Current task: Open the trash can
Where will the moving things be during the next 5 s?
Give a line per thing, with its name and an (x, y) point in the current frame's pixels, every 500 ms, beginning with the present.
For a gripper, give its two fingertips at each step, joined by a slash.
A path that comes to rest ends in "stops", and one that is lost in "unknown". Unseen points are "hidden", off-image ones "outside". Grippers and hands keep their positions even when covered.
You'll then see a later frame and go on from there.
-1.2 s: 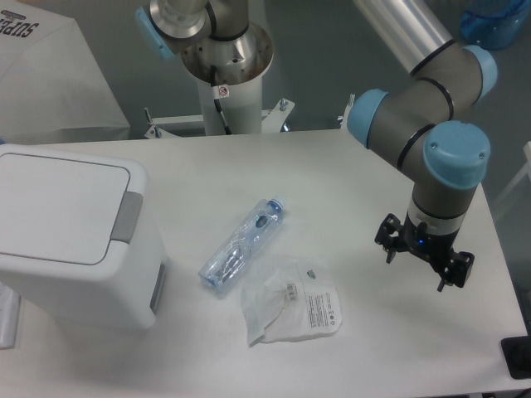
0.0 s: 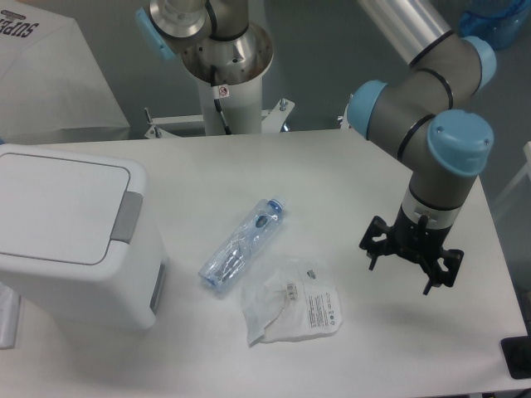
white trash can lid: (56, 208) (56, 208) (56, 208) (56, 208) (56, 208) (56, 208) (56, 208) (56, 208) (22, 184) (5, 172) (5, 172)
gripper: (426, 287)/(376, 265) (399, 295)/(345, 273) (326, 285)/(267, 256) (231, 249)/(175, 215) (196, 239)/(140, 203) (181, 246)/(127, 210) (178, 247)/(126, 211) (179, 248)/(127, 213) (187, 253)/(134, 220) (184, 254)/(131, 221) (200, 256)/(140, 221)

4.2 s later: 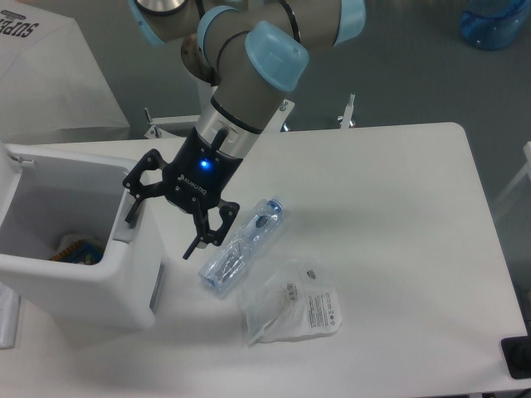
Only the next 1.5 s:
gripper: (187, 254)/(134, 221) (183, 252)/(129, 218) (237, 266)/(174, 233) (378, 287)/(318, 267)

